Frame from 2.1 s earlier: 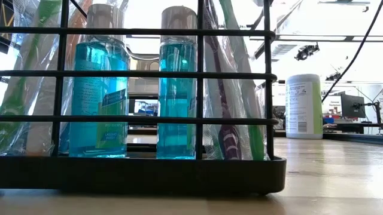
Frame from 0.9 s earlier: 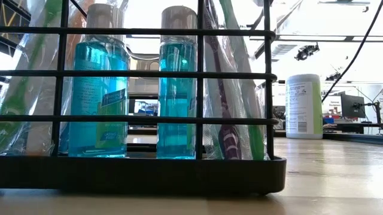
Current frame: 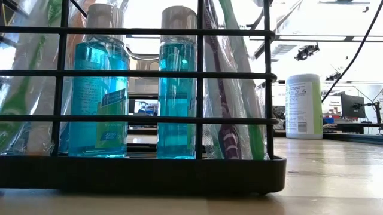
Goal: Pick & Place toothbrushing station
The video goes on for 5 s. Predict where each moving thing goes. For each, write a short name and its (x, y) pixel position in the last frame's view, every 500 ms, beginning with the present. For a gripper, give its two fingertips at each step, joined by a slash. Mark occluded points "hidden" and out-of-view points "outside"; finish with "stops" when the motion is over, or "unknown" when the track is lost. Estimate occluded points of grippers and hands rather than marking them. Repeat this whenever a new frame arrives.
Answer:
orange toothbrush in clear wrapper: (16, 33) (19, 60) (20, 62) (22, 64) (24, 65) (25, 67) (27, 68) stops

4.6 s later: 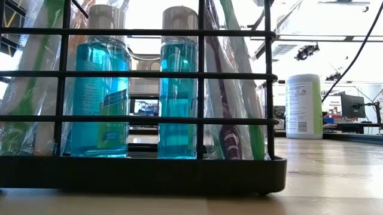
right gripper: outside outside outside outside (324, 13)/(326, 9) (326, 37)/(327, 33) (328, 59)/(328, 54) (328, 69)/(327, 64) (327, 80)/(327, 75) (326, 85)/(326, 81) (324, 88)/(324, 84)

